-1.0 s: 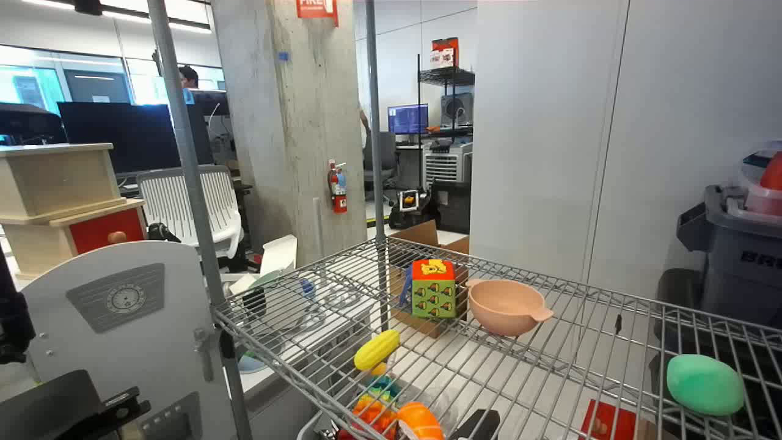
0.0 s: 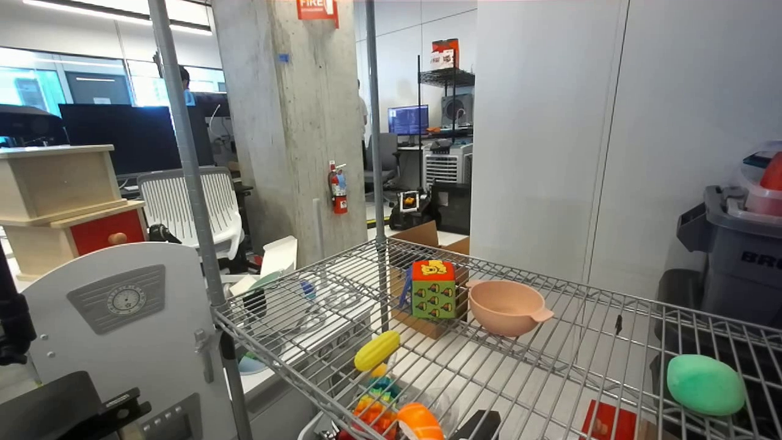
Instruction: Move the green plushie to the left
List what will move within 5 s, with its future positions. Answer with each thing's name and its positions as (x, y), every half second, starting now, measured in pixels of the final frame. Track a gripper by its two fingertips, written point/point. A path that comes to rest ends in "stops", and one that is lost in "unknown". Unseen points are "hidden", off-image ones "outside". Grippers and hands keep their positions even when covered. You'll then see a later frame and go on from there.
gripper: outside (556, 11)/(487, 5) (719, 146)/(648, 113) outside/(738, 256) (743, 412)/(704, 344) outside/(702, 386) (765, 435)/(723, 370) (759, 408)/(721, 346) (750, 399)/(715, 339) (733, 389)/(704, 332) (696, 386)/(684, 355)

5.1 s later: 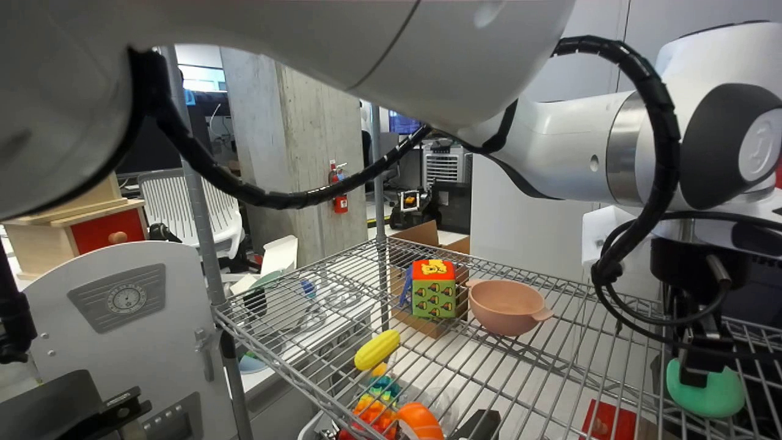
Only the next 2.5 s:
green plushie: (705, 386) (682, 387) (600, 364) (518, 341) (499, 340) (499, 340)
gripper: (693, 385)/(682, 358) (661, 380)/(661, 379) (562, 361)/(562, 360) (493, 323)/(492, 322) (463, 323)/(448, 300) (477, 310)/(450, 277)

